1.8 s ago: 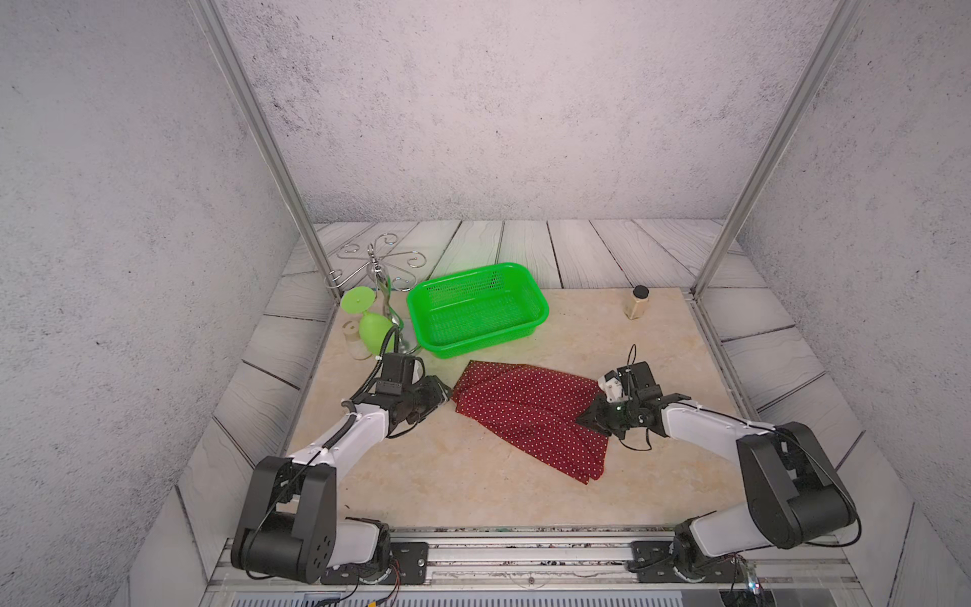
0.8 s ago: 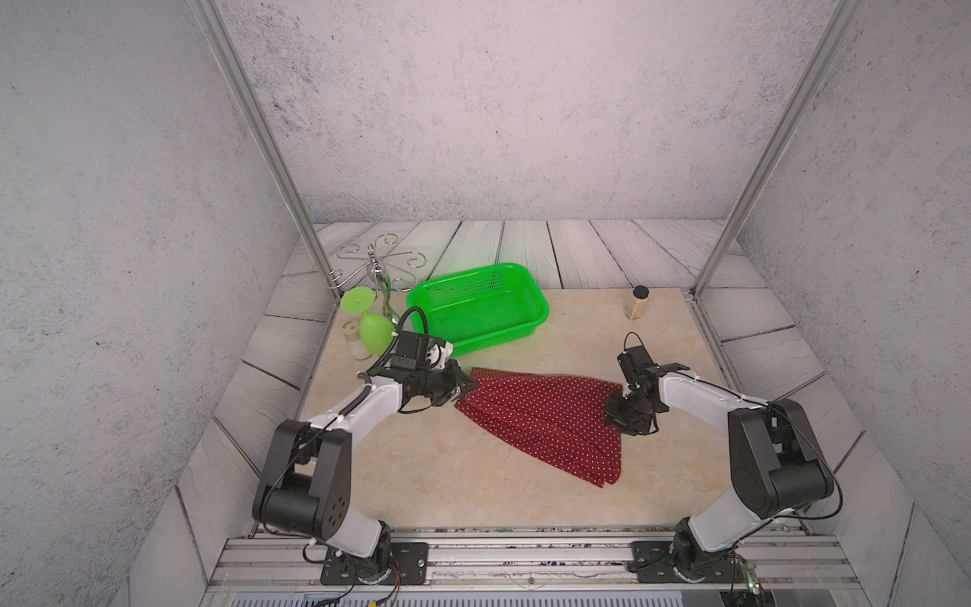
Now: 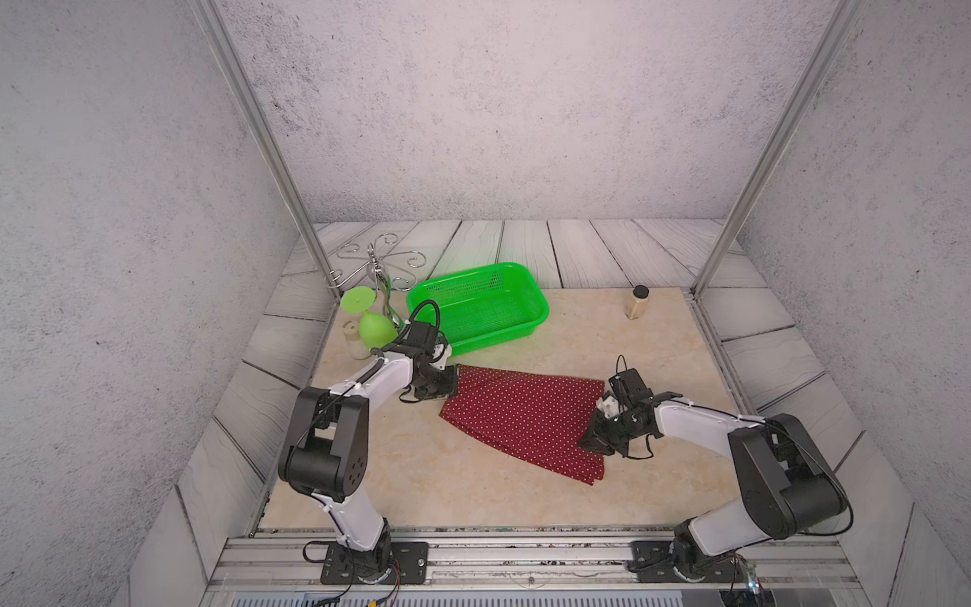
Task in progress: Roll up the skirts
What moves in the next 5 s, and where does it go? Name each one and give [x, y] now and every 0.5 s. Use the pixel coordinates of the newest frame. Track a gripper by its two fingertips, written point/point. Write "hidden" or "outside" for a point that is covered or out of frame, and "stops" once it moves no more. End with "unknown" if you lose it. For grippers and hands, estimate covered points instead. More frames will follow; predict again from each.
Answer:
red polka-dot skirt: [534, 416] [531, 420] [530, 421] [533, 424] [570, 424] [575, 420] [574, 415] [580, 403] [581, 401] [569, 407] [563, 410]
robot's left gripper: [454, 394]/[455, 394] [433, 360]/[457, 361] [457, 407]/[477, 410] [457, 429]/[477, 425] [527, 453]/[547, 450] [513, 383]/[543, 404] [471, 398]/[505, 410] [483, 408]/[513, 419] [523, 422]/[543, 421] [521, 428]/[522, 427] [456, 416]/[472, 408]
robot's right gripper: [578, 444]/[583, 447] [601, 432]/[608, 435] [580, 407]/[589, 415] [563, 456]/[563, 456] [625, 398]/[626, 399] [622, 428]/[640, 450] [625, 416]/[630, 421] [626, 381]/[644, 386] [618, 384]/[637, 389] [579, 411]/[597, 400] [531, 478]/[543, 446]

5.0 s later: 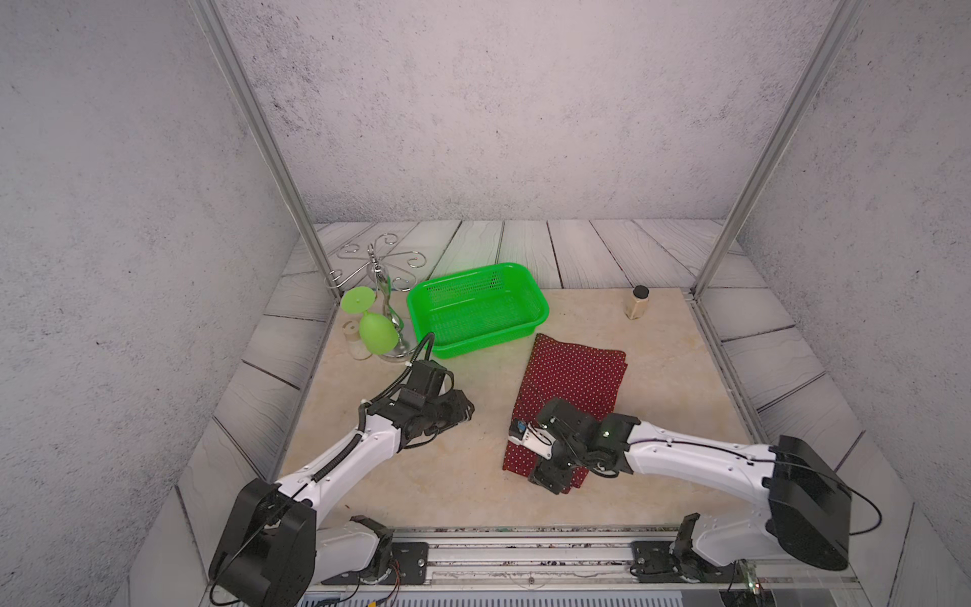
robot's left gripper: [456, 416]/[472, 408] [429, 436]/[445, 426] [442, 442]/[456, 433] [447, 376]/[468, 380] [493, 433]/[497, 463] [524, 450]/[521, 482] [539, 451]/[537, 479] [543, 459]/[541, 486] [546, 466]/[546, 467] [540, 446]/[541, 447] [535, 444]/[535, 445]
robot's right gripper: [531, 478]/[543, 446] [550, 487]/[560, 456] [551, 475]/[554, 462] [564, 466]/[564, 462] [569, 478]/[569, 475] [568, 475]/[568, 473] [570, 475]/[571, 473] [570, 475]/[571, 473] [569, 467]/[576, 455] [583, 428]/[593, 403] [559, 460]/[555, 433]

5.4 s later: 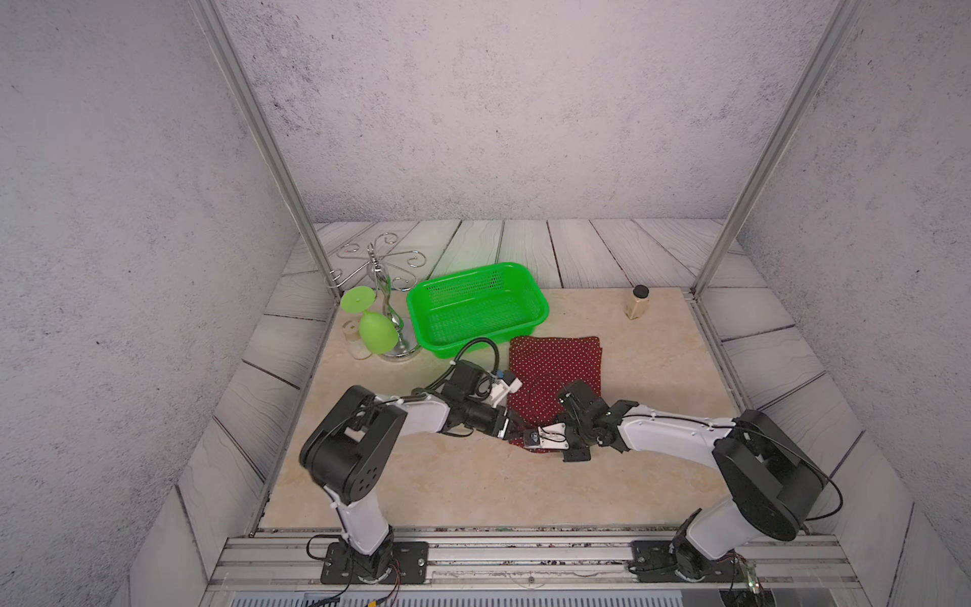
red polka-dot skirt: [554, 393] [557, 406] [558, 413] [557, 409] [557, 407] [558, 409] [559, 412] stops
robot's left gripper: [521, 429]/[530, 432] [497, 411]/[508, 430] [544, 452]/[544, 481] [545, 454]/[545, 455] [533, 443]/[534, 444] [536, 455]/[537, 456] [495, 409]/[504, 414] [518, 432]/[524, 454] [540, 438]/[540, 466] [547, 452]/[547, 454] [546, 451]/[546, 456]
robot's right gripper: [552, 446]/[551, 443] [558, 466]/[558, 464] [562, 469]/[564, 466] [569, 446]/[577, 437] [563, 453]/[566, 423] [551, 459]/[547, 440] [561, 460]/[560, 456] [561, 452]/[561, 449] [561, 460]/[561, 457] [563, 458]/[565, 452] [606, 416]/[617, 410]

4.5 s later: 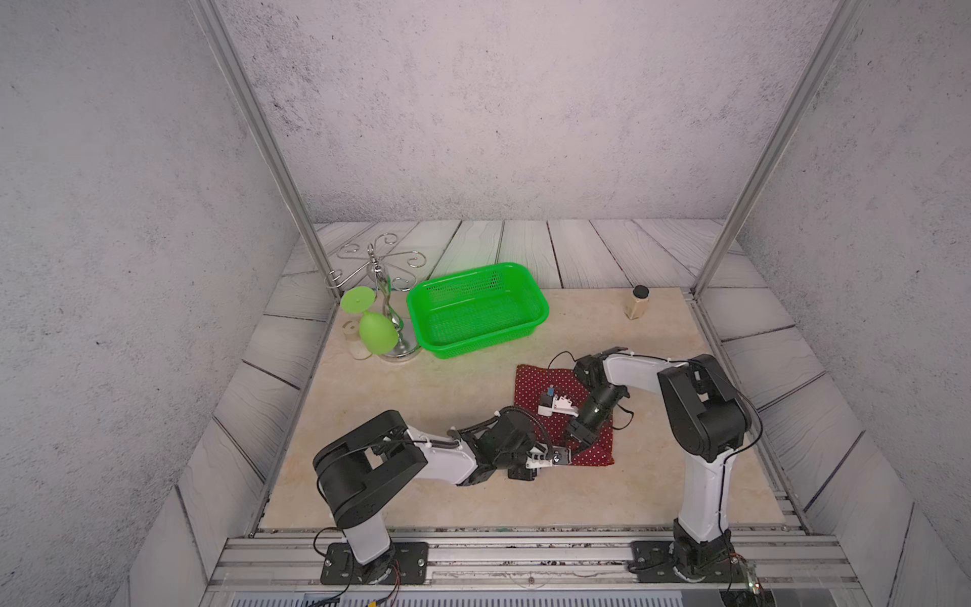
robot's left gripper: [547, 452]/[547, 456] [546, 451]/[546, 456] [533, 450]/[533, 455] [540, 447]/[541, 450] [546, 445]/[548, 447] [515, 409]/[522, 417] [519, 431]/[523, 454] [545, 436]/[543, 466] [551, 446]/[550, 450] [545, 431]/[546, 435] [545, 444]/[547, 446]
robot's right gripper: [562, 459]/[563, 453] [603, 416]/[613, 411] [619, 408]/[633, 396] [569, 460]/[570, 432] [560, 449]/[558, 429] [565, 446]/[564, 439] [575, 450]/[575, 442] [568, 456]/[567, 451] [572, 454]/[574, 445] [609, 418]/[622, 393] [567, 457]/[565, 426]

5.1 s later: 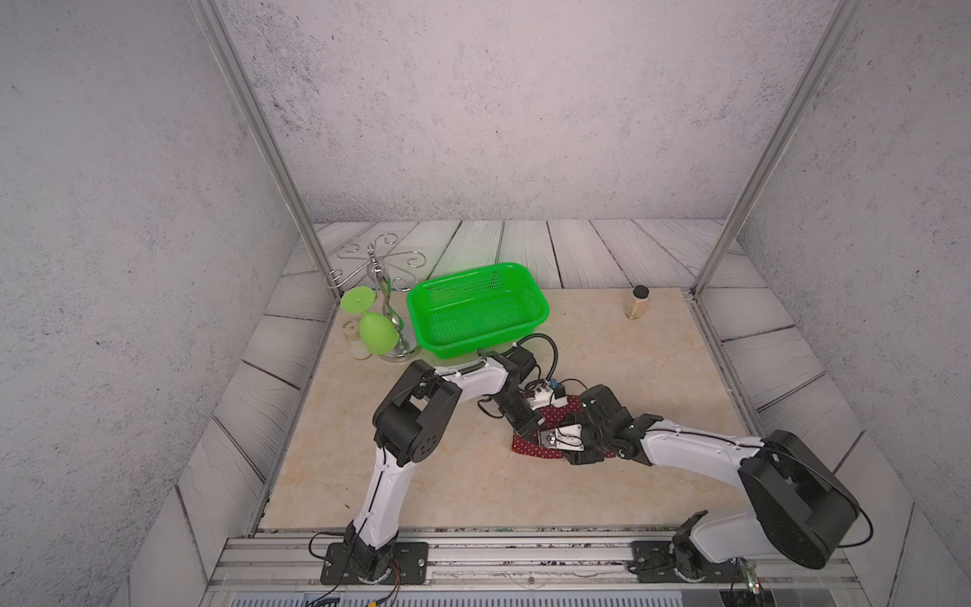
robot's left gripper: [545, 444]/[547, 446] [484, 395]/[494, 402] [519, 416]/[524, 451] [553, 431]/[550, 462] [541, 442]/[541, 447] [538, 431]/[539, 434] [542, 439]/[544, 441] [486, 391]/[501, 406] [516, 420]/[519, 461] [549, 422]/[543, 461] [554, 431]/[553, 437]
robot's right gripper: [564, 452]/[562, 425] [569, 446]/[568, 436] [566, 451]/[565, 445] [567, 454]/[566, 448] [595, 415]/[603, 404] [587, 446]/[592, 414] [569, 450]/[566, 424] [571, 444]/[569, 436] [569, 442]/[569, 436] [569, 443]/[569, 437] [571, 441]/[574, 425]

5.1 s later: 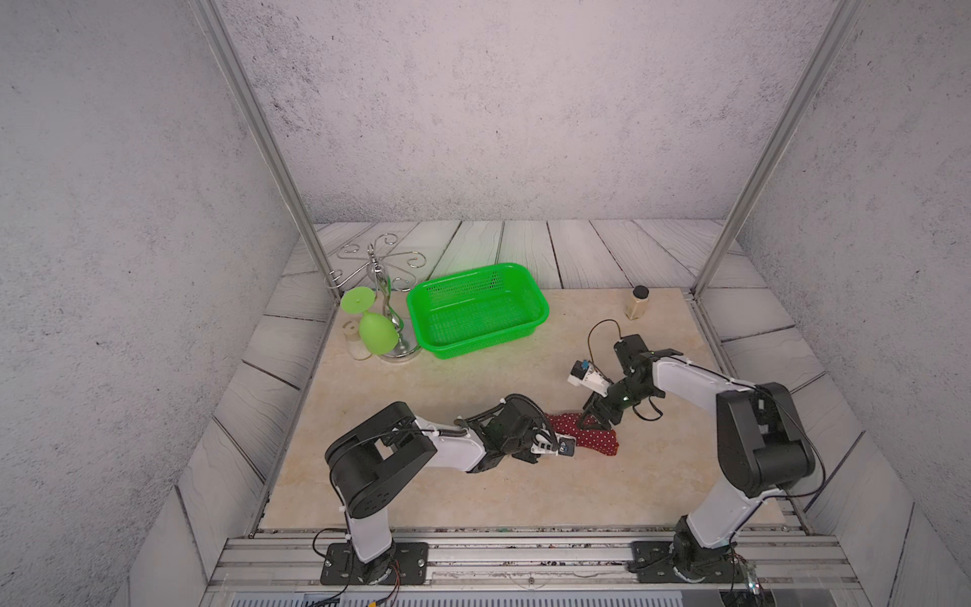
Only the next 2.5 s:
red polka-dot skirt: [566, 432] [515, 324] [498, 291] [500, 299] stops
robot's left gripper: [550, 429]/[549, 436] [499, 329]/[506, 333] [479, 302]/[486, 301] [489, 307]/[496, 305] [489, 310]/[519, 297] [409, 366]/[449, 369]
robot's right gripper: [578, 425]/[585, 410] [617, 383]/[639, 373] [614, 391]/[635, 384] [609, 397]/[629, 390] [612, 397]/[636, 390] [642, 383]/[680, 389]

